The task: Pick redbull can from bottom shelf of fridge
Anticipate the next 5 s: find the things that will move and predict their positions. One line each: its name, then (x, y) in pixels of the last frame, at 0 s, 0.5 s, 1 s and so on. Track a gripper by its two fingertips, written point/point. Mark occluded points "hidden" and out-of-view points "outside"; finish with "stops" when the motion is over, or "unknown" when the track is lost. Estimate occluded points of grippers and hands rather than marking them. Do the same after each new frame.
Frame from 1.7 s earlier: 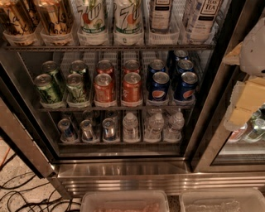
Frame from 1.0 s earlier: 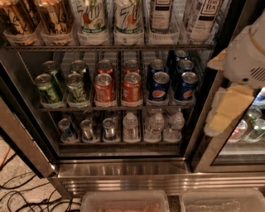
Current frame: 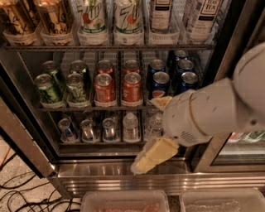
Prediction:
robot gripper: (151, 101)/(134, 171) (147, 104)/(125, 171) (143, 108)/(116, 171) (139, 111)/(108, 170) (136, 114)/(104, 169) (134, 117)/(99, 168) (121, 119)/(86, 168) (104, 119)/(69, 166) (102, 118)/(65, 156) (107, 120)/(69, 151) (107, 120)/(70, 150)

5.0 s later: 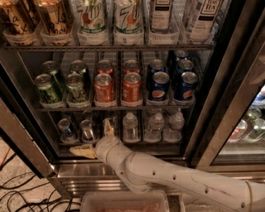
robot gripper: (107, 120)/(70, 150) (104, 120)/(67, 151) (100, 120)/(65, 152) (95, 122)/(61, 158) (95, 124)/(61, 158) (97, 124)/(63, 157) (99, 124)/(64, 155) (99, 123)/(65, 153) (100, 122)/(66, 149) (98, 121)/(68, 145) (95, 123)/(74, 137)

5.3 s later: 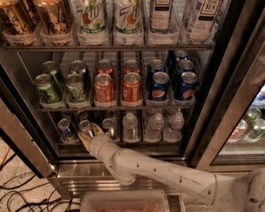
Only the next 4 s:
Red Bull can: (87, 131) (88, 131) (90, 131) (90, 128) (90, 129) (97, 132) (102, 139) (100, 149) (99, 159)
robot gripper: (93, 123)/(79, 132) (93, 123)/(79, 132) (96, 123)/(80, 132) (96, 119)/(80, 130) (94, 117)/(79, 131) (99, 120)/(87, 136) (104, 126)/(93, 144) (104, 134)/(92, 156) (104, 141)/(91, 168)

